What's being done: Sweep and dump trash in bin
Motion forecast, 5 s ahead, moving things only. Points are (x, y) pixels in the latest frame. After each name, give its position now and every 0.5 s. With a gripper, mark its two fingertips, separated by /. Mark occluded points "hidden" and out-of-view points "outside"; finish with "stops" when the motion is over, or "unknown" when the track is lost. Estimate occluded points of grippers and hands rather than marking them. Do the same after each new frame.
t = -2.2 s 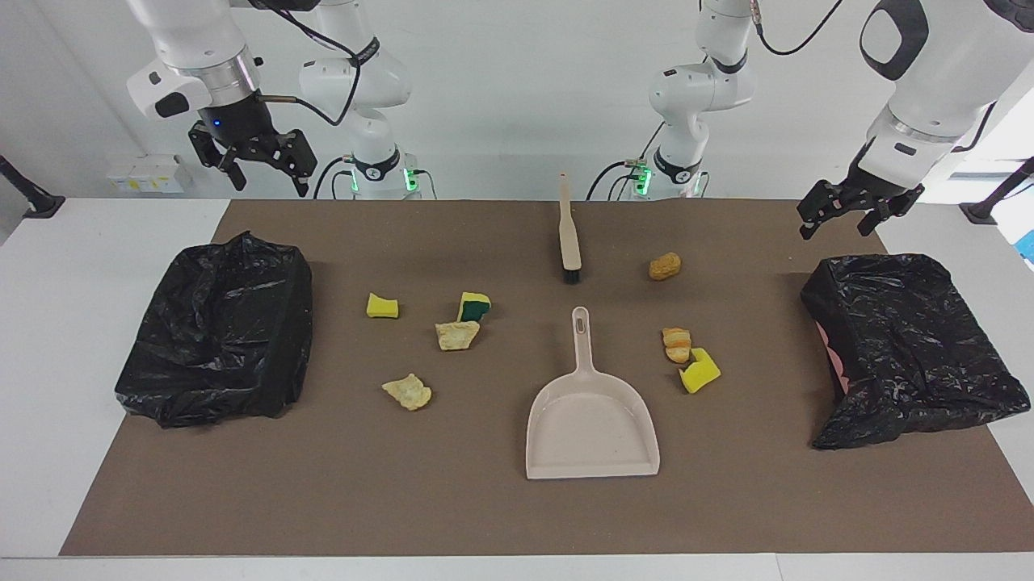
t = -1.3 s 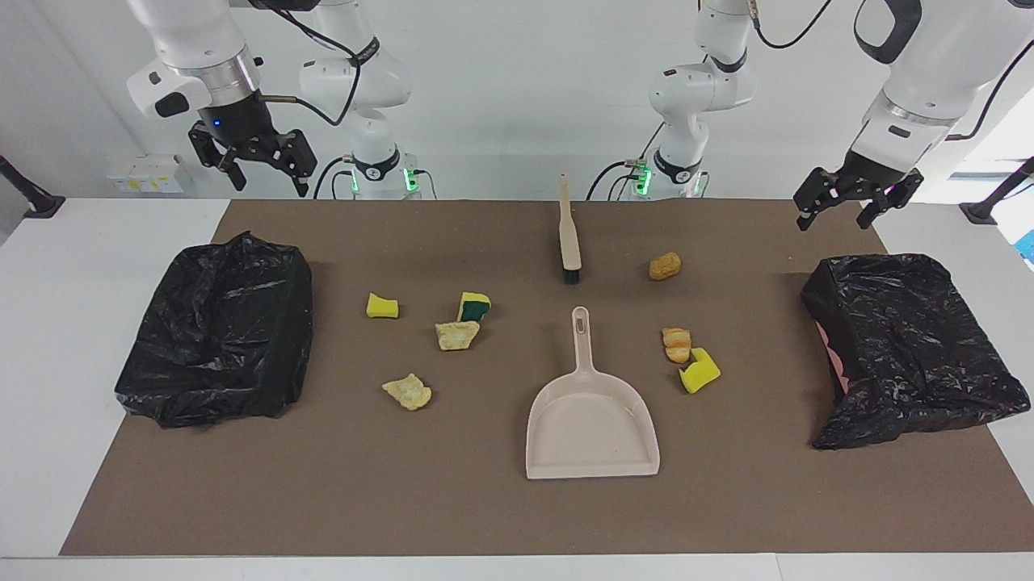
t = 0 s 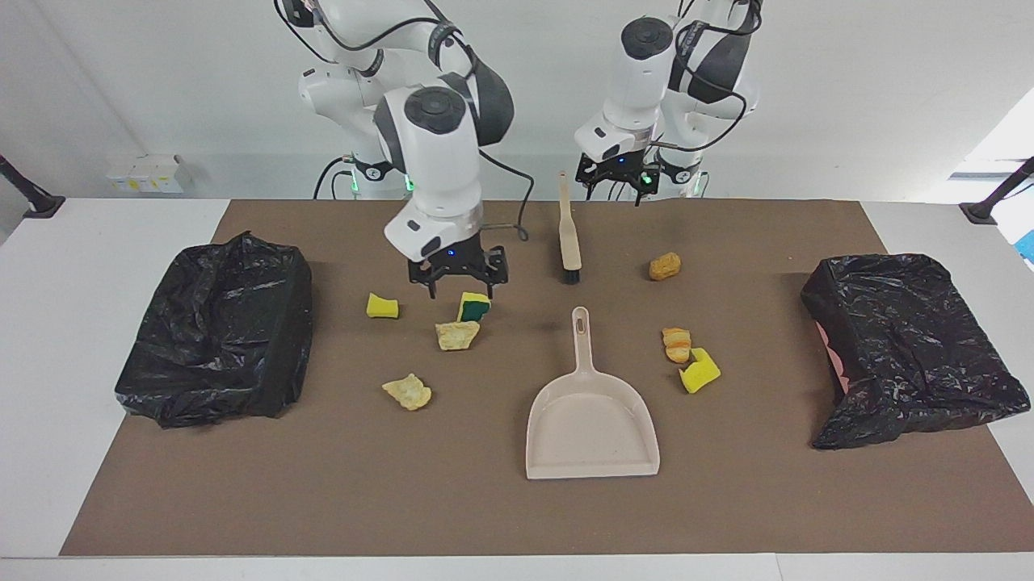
beige dustpan: (591, 418) (591, 418) (591, 418) (591, 418) (598, 417) (592, 428) (602, 426) (594, 386) (575, 346) (570, 327) (575, 319)
beige hand brush: (569, 236) hidden hidden hidden hidden (599, 236) (635, 232) (661, 227) (668, 227) (658, 241) (641, 259)
brown bread roll: (664, 266) (664, 266) (664, 266) (664, 266) (664, 266) (664, 266) (664, 266) (664, 266) (663, 267) (653, 273) (630, 285)
robot's left gripper: (585, 197)/(629, 204) (551, 204)/(589, 209) (553, 210)/(586, 213) (560, 213)/(578, 214) (561, 211)/(577, 212) (574, 208)/(584, 208) (621, 210)/(631, 208) (643, 206)/(651, 200) (638, 212)/(645, 205) (629, 232)/(637, 226) (619, 242)/(629, 239)
robot's right gripper: (449, 301)/(500, 301) (515, 334)/(563, 330) (551, 344)/(596, 337) (562, 341)/(597, 335) (571, 341)/(588, 338) (562, 348)/(577, 345) (553, 346)/(568, 340) (513, 338)/(523, 326) (500, 333)/(501, 319) (507, 317)/(506, 303) (506, 313)/(506, 299)

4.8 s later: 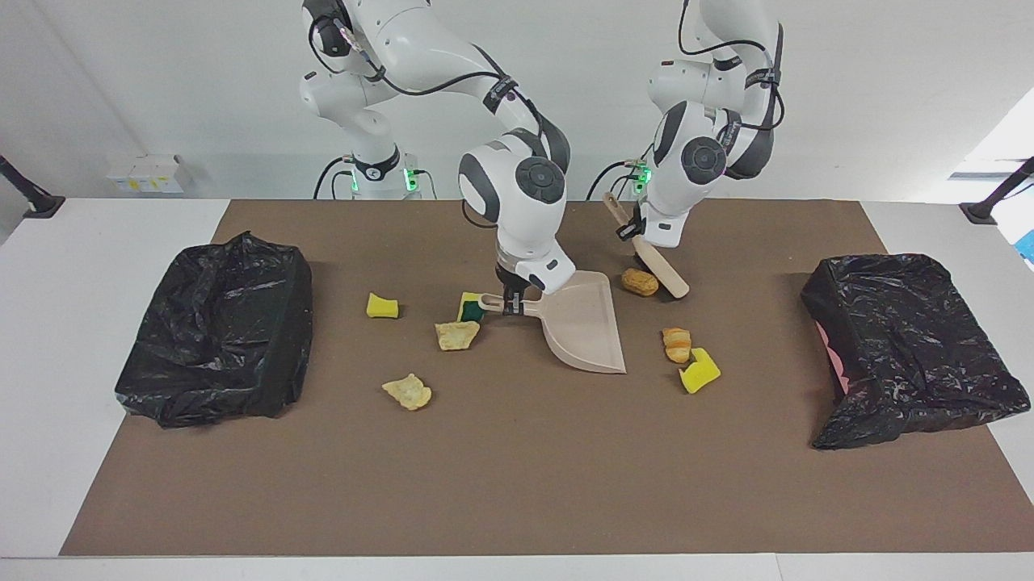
beige dustpan: (577, 320) (571, 318) (569, 316) (569, 313) (570, 313) (570, 312) (570, 311) (560, 314) (500, 306) (372, 289) (234, 287)
beige hand brush: (651, 255) (617, 269) (630, 278) (717, 305) (727, 334) (658, 318) (602, 288) (622, 290) (625, 281) (577, 260) (562, 250)
brown bread roll: (640, 282) (607, 290) (564, 299) (570, 299) (570, 299) (566, 297) (553, 293) (542, 293) (486, 284) (364, 266) (234, 261)
small golden croissant: (677, 344) (677, 344) (677, 344) (677, 344) (671, 340) (630, 326) (565, 311) (557, 312) (502, 304) (380, 289) (242, 284)
yellow sponge piece: (700, 371) (700, 371) (700, 371) (700, 371) (689, 368) (641, 355) (590, 341) (591, 344) (529, 339) (385, 323) (222, 316)
robot's left gripper: (623, 241)/(632, 236) (598, 241)/(609, 242) (621, 246)/(632, 247) (705, 267)/(717, 267) (725, 308)/(738, 308) (638, 275)/(649, 277) (594, 256)/(605, 258) (621, 260)/(631, 261) (626, 253)/(637, 253) (563, 228)/(573, 228) (549, 224)/(560, 224)
robot's right gripper: (507, 313)/(506, 299) (502, 313)/(502, 300) (501, 315)/(500, 302) (500, 314)/(499, 301) (502, 315)/(500, 300) (503, 314)/(501, 301) (503, 314)/(502, 302) (484, 318)/(484, 305) (419, 307)/(420, 293) (267, 290)/(273, 275) (128, 271)/(138, 258)

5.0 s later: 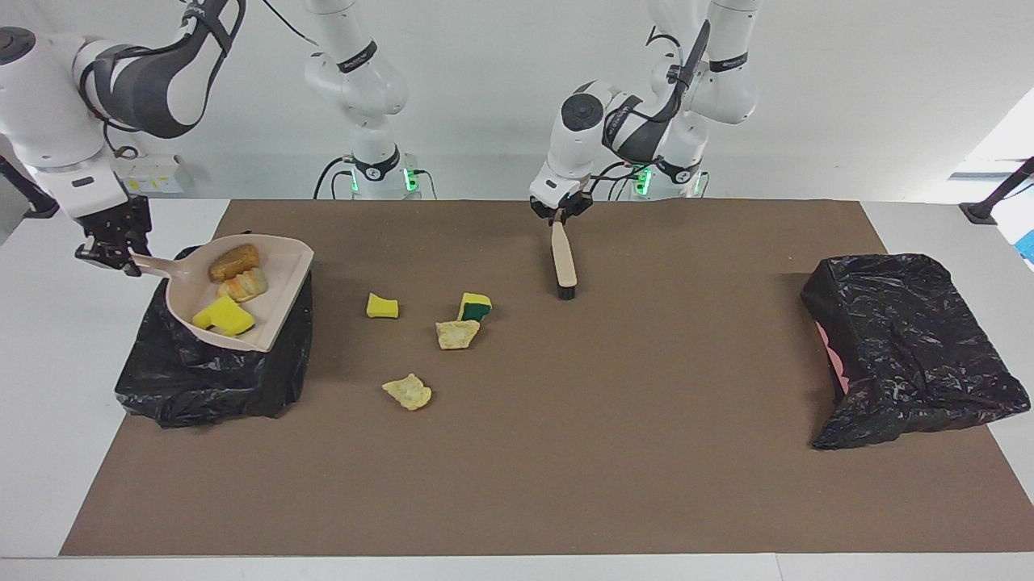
beige dustpan: (234, 287) (206, 286) (175, 286) (190, 275) (187, 262) (191, 257) (192, 251) (180, 236) (277, 280) (384, 328) (481, 372)
brown bread roll: (234, 261) (203, 258) (192, 259) (249, 262) (272, 266) stops
small golden croissant: (242, 284) (210, 283) (191, 286) (247, 288) (268, 288) stops
yellow sponge piece: (223, 316) (192, 313) (166, 312) (193, 303) (189, 290) (200, 289) (227, 300) stops
robot's left gripper: (549, 224)/(560, 224) (553, 238)/(590, 233) (580, 242)/(619, 234) (631, 252)/(673, 251) (737, 259)/(787, 266) (787, 226)/(839, 223) stops
robot's right gripper: (130, 272)/(140, 258) (78, 254)/(88, 240) (91, 242)/(102, 229) (98, 216)/(108, 204) (104, 201)/(115, 189) (126, 206)/(133, 193) (129, 194)/(136, 180) (107, 171)/(117, 159) (211, 220)/(226, 211) (336, 244)/(354, 239) (456, 287)/(473, 286)

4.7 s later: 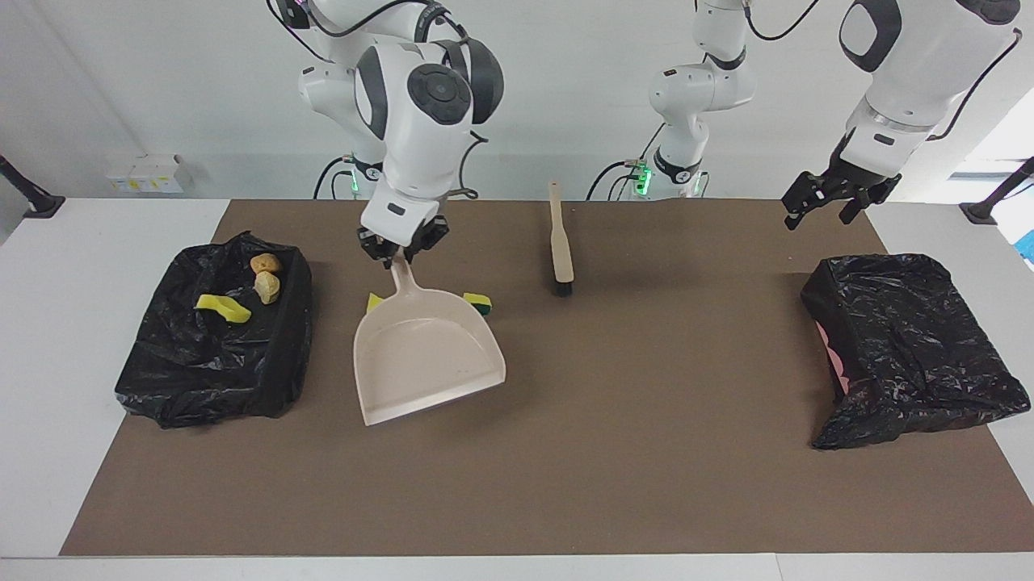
beige dustpan: (423, 349) (522, 389) (573, 405) (586, 403) stops
beige hand brush: (561, 247) (561, 247) hidden (561, 247) hidden (561, 247) (561, 247) (561, 247) (562, 247) (544, 235) (485, 239)
robot's left gripper: (793, 225)/(844, 219) (793, 225)/(844, 219) (793, 225)/(844, 219) (793, 225)/(844, 219) (793, 225)/(844, 219) (793, 225)/(844, 219) (761, 229)/(814, 227) (715, 262)/(768, 265) (639, 310)/(688, 313) (569, 326)/(614, 325) (563, 328)/(607, 326)
robot's right gripper: (389, 265)/(406, 261) (502, 304)/(518, 303) (564, 329)/(579, 329) (571, 328)/(588, 328) (551, 324)/(596, 324) (549, 252)/(594, 252) (539, 216)/(578, 216) (540, 205)/(574, 203) (553, 203)/(563, 202) (552, 196)/(564, 196) (493, 181)/(505, 183)

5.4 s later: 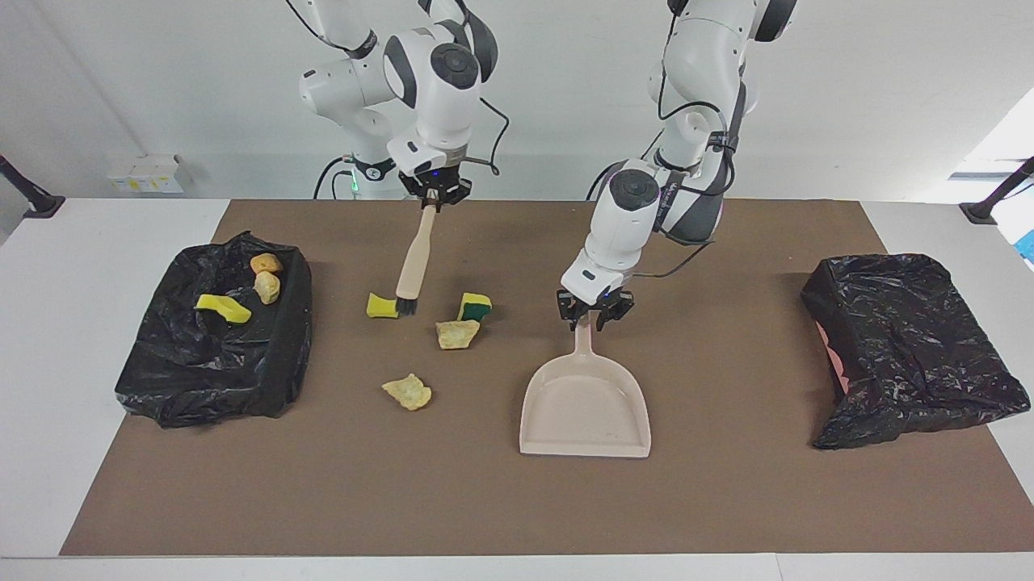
beige dustpan: (585, 402) (580, 390) (562, 358) (559, 328) (541, 318) (534, 320) (536, 326) (542, 333) stops
beige hand brush: (417, 255) (363, 272) (347, 270) (385, 282) (442, 295) (503, 278) (479, 304) (411, 355) (381, 381) (445, 358) (494, 332)
small yellow sponge piece: (381, 307) (381, 307) (381, 307) (407, 302) (463, 295) (521, 287) (526, 295) (529, 303) stops
green and yellow sponge piece: (473, 307) (473, 307) (473, 307) (473, 307) (482, 310) (535, 308) (543, 314) (548, 321) stops
pale bread chunk: (457, 334) (457, 334) (457, 334) (457, 334) (469, 336) (535, 327) (547, 337) (553, 345) stops
pale golden pastry piece: (407, 391) (407, 391) (407, 391) (407, 391) (407, 391) (407, 391) (407, 391) (407, 391) (414, 392) (469, 371) (517, 357)
robot's left gripper: (572, 328)/(599, 328) (594, 328)/(608, 331) (615, 302)/(626, 312) (628, 304)/(633, 317) (605, 297)/(609, 309) (599, 296)/(602, 308) (600, 301)/(603, 313) (612, 308)/(617, 320) stops
robot's right gripper: (429, 205)/(441, 208) (362, 220)/(375, 223) (360, 216)/(372, 219) (390, 234)/(402, 235) (442, 244)/(454, 244) (492, 226)/(504, 224) (475, 249)/(488, 247) (398, 295)/(411, 294) (347, 327)/(360, 326) (426, 306)/(438, 304) (471, 282)/(482, 277)

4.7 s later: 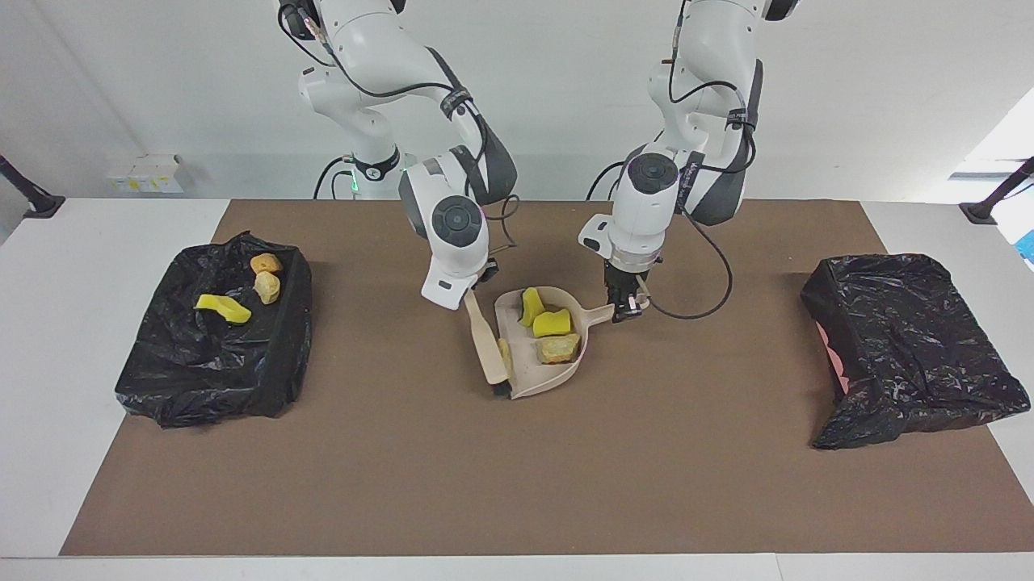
beige dustpan: (545, 337) (545, 337) (547, 338) (552, 341) (569, 348) (614, 361) (674, 392) (746, 410) (819, 378) (880, 340) (923, 310)
beige hand brush: (486, 342) (499, 324) (485, 306) (471, 288) (483, 265) (515, 245) (533, 242) (540, 239) (532, 239) stops
small yellow sponge piece: (532, 305) (532, 305) (533, 307) (538, 310) (554, 317) (592, 325) (644, 350) (705, 371) (778, 340) (843, 304) (883, 279)
green and yellow sponge piece: (551, 323) (551, 323) (554, 324) (559, 326) (577, 335) (619, 346) (670, 370) (734, 385) (806, 356) (872, 320) (922, 295)
pale bread chunk: (556, 347) (556, 347) (558, 349) (564, 352) (583, 362) (631, 374) (695, 396) (770, 406) (842, 378) (905, 342) (944, 319)
pale golden pastry piece: (504, 357) (527, 357) (528, 358) (532, 360) (550, 370) (597, 387) (670, 425) (752, 440) (823, 406) (881, 366) (905, 336)
robot's left gripper: (612, 309)/(617, 321) (612, 310)/(617, 322) (612, 310)/(617, 322) (622, 314)/(627, 326) (637, 326)/(643, 339) (683, 329)/(691, 343) (729, 334)/(743, 347) (775, 335)/(791, 346) (857, 313)/(873, 323) (928, 279)/(945, 290) (1011, 262)/(1025, 274)
robot's right gripper: (456, 292)/(468, 288) (472, 275)/(483, 271) (482, 247)/(494, 243) (462, 235)/(474, 233) (473, 215)/(485, 215) (513, 196)/(525, 196) (526, 196)/(537, 196) (531, 192)/(541, 192) (521, 195)/(531, 195) (517, 196)/(531, 196) (491, 229)/(530, 233)

